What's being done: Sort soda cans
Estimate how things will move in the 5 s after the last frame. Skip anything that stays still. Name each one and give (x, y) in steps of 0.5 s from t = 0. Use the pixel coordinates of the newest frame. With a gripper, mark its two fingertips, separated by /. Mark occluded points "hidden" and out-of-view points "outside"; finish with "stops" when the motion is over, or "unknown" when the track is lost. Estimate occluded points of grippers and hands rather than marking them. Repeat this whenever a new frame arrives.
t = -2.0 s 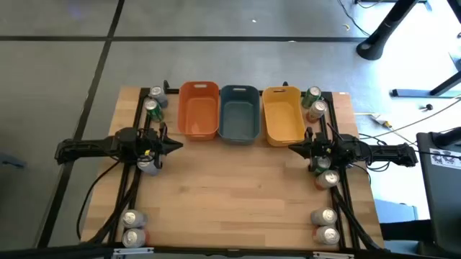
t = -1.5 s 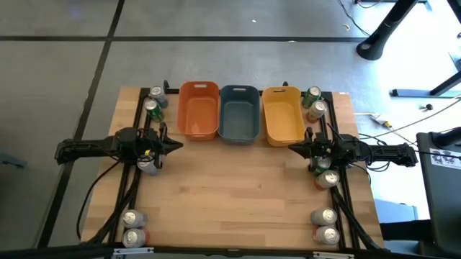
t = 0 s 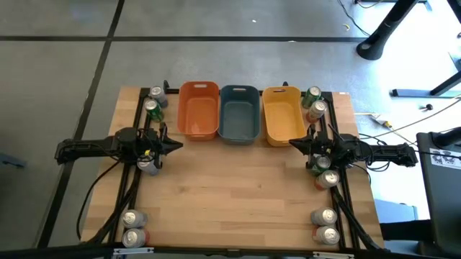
robot's left gripper: (183, 146)/(183, 146) (180, 142)/(180, 142) (180, 139)/(180, 139) (174, 117)/(174, 117) (168, 90)/(169, 90) (165, 62)/(165, 62) (162, 56)/(162, 56) (157, 58)/(163, 61) (153, 68)/(165, 73) (155, 79)/(167, 84) (158, 81)/(167, 89)
robot's right gripper: (289, 142)/(289, 141) (289, 141)/(289, 141) (292, 132)/(292, 132) (296, 124)/(297, 123) stops

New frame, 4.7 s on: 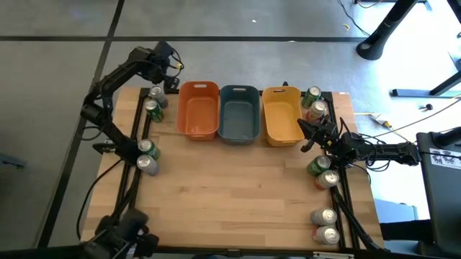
robot's left gripper: (156, 81)/(167, 86) (155, 81)/(162, 91) (155, 83)/(161, 93) (154, 84)/(159, 95) (157, 89)/(162, 99) (160, 90)/(164, 100) (162, 91)/(166, 102) (159, 88)/(164, 99) (159, 79)/(166, 90) stops

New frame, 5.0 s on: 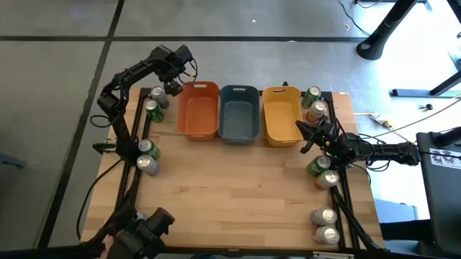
robot's left gripper: (160, 76)/(167, 87) (156, 76)/(165, 85) (154, 86)/(163, 95) (153, 89)/(160, 99) (159, 92)/(166, 101) (161, 92)/(168, 102) (155, 88)/(163, 97) (156, 91)/(164, 99) (159, 95)/(166, 103) stops

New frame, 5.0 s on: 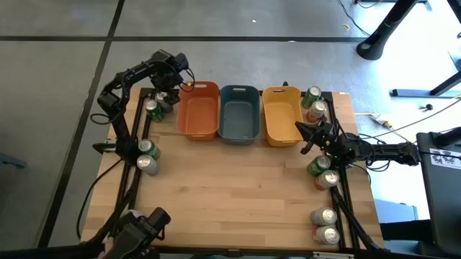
silver soda can: (164, 101) (164, 101) (164, 101) (165, 100) (167, 99) (179, 96) (193, 92) (205, 95) (209, 101) stops
robot's left gripper: (158, 94)/(165, 103) (157, 92)/(166, 102) (158, 91)/(168, 103) (158, 98)/(168, 108) (160, 97)/(168, 105) (159, 82)/(167, 92) (177, 77)/(184, 88) (195, 87)/(201, 99) (200, 94)/(206, 105) (203, 96)/(209, 106) (205, 94)/(211, 105)

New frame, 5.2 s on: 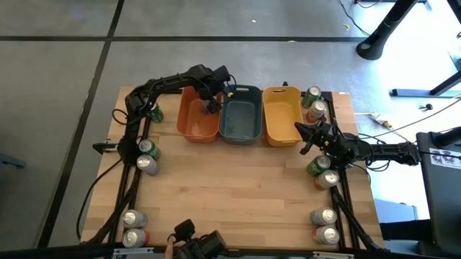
robot's left gripper: (204, 94)/(211, 105) (201, 96)/(207, 107) (201, 95)/(207, 108) (191, 88)/(199, 102) (176, 93)/(187, 107) (173, 124)/(185, 139) (157, 144)/(170, 157) (145, 154)/(157, 167) (138, 154)/(151, 167) (142, 156)/(155, 169) (145, 161)/(156, 173)

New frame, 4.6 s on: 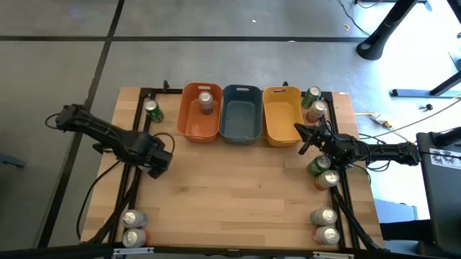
silver soda can: (148, 165) (151, 165) (153, 165) (169, 154) (186, 128) (192, 112) (192, 106) (194, 103) (198, 99) stops
robot's left gripper: (141, 156)/(153, 169) (145, 161)/(156, 173) (147, 162)/(155, 173) (160, 151)/(168, 161) (175, 116)/(183, 127) (185, 102)/(192, 113) (186, 102)/(192, 112) (188, 97)/(195, 107) (196, 92)/(202, 102) (196, 92)/(202, 102) (192, 88)/(201, 102)

